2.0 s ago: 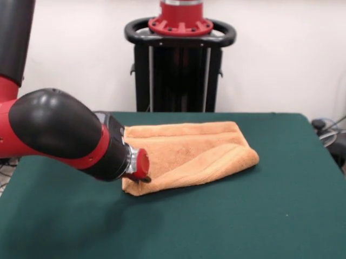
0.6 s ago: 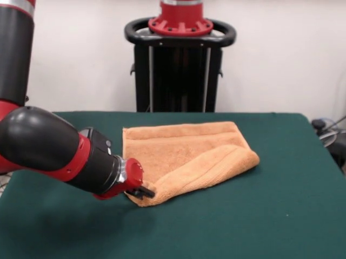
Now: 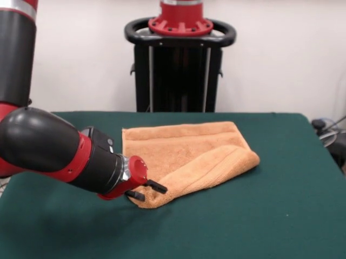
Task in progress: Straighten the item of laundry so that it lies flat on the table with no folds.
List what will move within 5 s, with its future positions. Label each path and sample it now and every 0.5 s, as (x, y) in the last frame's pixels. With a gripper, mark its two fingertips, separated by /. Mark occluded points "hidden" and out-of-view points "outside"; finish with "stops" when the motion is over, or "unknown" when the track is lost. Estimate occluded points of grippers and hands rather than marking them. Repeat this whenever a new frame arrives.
red gripper with black fingers: (143, 199)/(165, 190) (141, 199)/(163, 191) (130, 201)/(152, 192) (107, 192)/(132, 182) (103, 165)/(130, 155) (115, 144)/(142, 134) (137, 138)/(161, 129) (152, 134)/(174, 124) (166, 132)/(186, 122) (177, 138)/(195, 128) (186, 134)/(202, 125)

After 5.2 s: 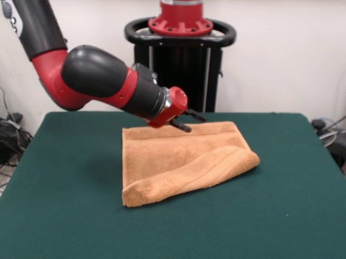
red gripper with black fingers: (190, 131)/(205, 121) (199, 127)/(214, 116) (205, 134)/(219, 124) (205, 144)/(221, 133) (202, 147)/(221, 136) (199, 150)/(217, 140) (195, 151)/(213, 141) (197, 151)/(215, 141) (197, 151)/(215, 141) (198, 150)/(214, 141) (202, 149)/(217, 139)

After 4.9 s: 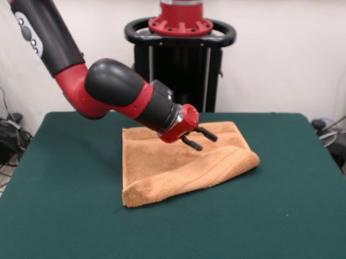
red gripper with black fingers: (201, 149)/(216, 140) (204, 147)/(220, 137) (199, 147)/(217, 137) (193, 146)/(212, 137) (197, 147)/(217, 137) (203, 145)/(224, 135) (206, 144)/(227, 134) (208, 144)/(229, 134) (209, 144)/(229, 134) (208, 144)/(229, 135) (205, 144)/(225, 137)

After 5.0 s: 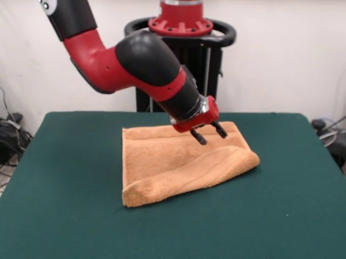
red gripper with black fingers: (205, 144)/(225, 137) (204, 149)/(222, 142) (211, 154)/(228, 146) (223, 154)/(240, 144) (229, 154)/(248, 144) (224, 154)/(244, 145) (214, 154)/(234, 146) (208, 154)/(228, 147) (203, 154)/(223, 148) (200, 155)/(220, 149) (204, 156)/(221, 150)

